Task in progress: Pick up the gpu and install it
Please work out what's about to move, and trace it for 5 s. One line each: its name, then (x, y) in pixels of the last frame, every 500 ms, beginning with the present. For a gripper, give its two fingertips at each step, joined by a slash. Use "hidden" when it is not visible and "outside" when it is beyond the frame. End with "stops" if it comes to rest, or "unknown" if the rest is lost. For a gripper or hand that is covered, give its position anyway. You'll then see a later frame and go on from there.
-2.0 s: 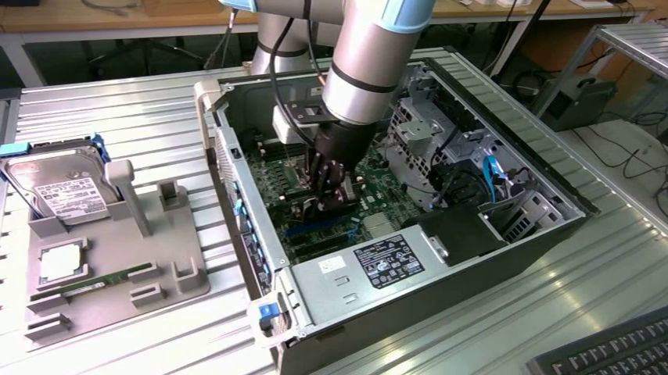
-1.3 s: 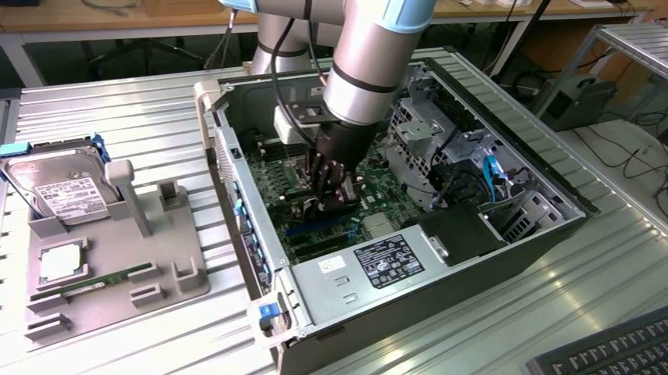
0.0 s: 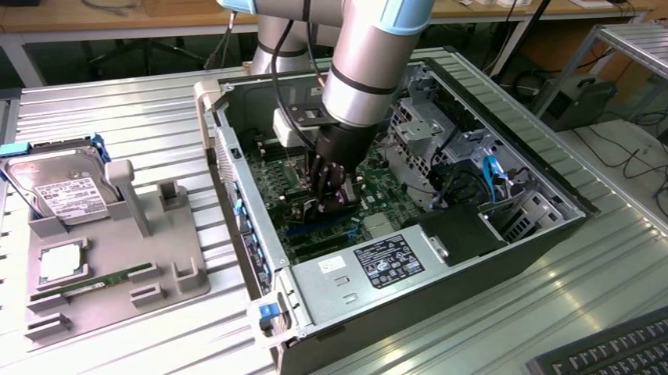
gripper: (315, 211)/(319, 219) (315, 211)/(319, 220) (315, 211)/(320, 220) (315, 205)/(321, 217) (315, 198)/(321, 210) (319, 198)/(319, 198) (318, 198)/(318, 198) stops

